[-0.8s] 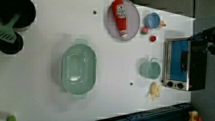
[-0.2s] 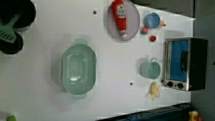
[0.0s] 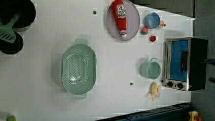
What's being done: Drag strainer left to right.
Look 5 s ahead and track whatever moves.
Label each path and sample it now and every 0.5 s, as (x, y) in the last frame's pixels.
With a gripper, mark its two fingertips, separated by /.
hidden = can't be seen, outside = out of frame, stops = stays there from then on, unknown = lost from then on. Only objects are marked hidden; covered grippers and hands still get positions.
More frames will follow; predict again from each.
green oval strainer: (79, 69) (79, 69) (79, 69) (79, 69) (80, 69) (84, 69) (93, 68) (101, 67) (111, 65) (123, 64) (131, 63)
black robot gripper: (202, 62)/(208, 79) (134, 63)/(146, 79) (107, 63)/(115, 82) (92, 61)/(97, 79) (87, 59)/(90, 76) (86, 61)/(90, 77) (95, 60)/(98, 76) (104, 59)/(106, 74) (114, 58)/(115, 73) (124, 57)/(126, 72) (132, 57)/(134, 70)

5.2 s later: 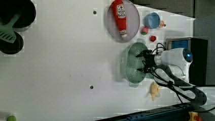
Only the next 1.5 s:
black robot gripper: (136, 56)/(137, 70) (135, 54)/(140, 67) (151, 46)/(159, 60) (197, 34)/(205, 50)

